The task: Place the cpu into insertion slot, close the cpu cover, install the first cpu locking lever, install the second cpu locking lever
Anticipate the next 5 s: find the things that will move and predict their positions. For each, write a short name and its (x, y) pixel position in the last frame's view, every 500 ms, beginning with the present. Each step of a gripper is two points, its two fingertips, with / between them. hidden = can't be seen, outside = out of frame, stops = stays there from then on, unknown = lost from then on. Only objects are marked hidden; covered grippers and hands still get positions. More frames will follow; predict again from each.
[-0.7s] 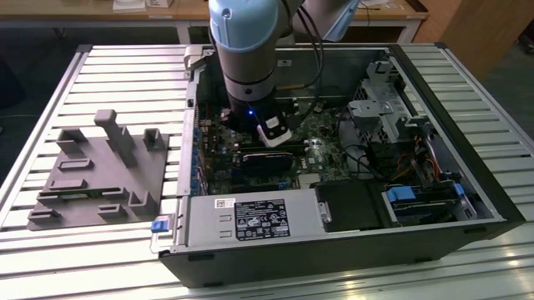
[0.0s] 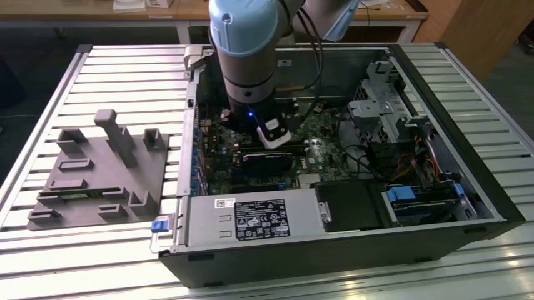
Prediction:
gripper: (257, 141)/(257, 141) (257, 142)/(257, 142) (257, 143)/(257, 143) (257, 140)/(257, 140) (257, 136)/(257, 136) (257, 135)/(257, 135) (258, 137)/(258, 137) (262, 138)/(261, 138) (267, 137)/(267, 137) (273, 135)/(272, 135) (275, 132)/(275, 132)

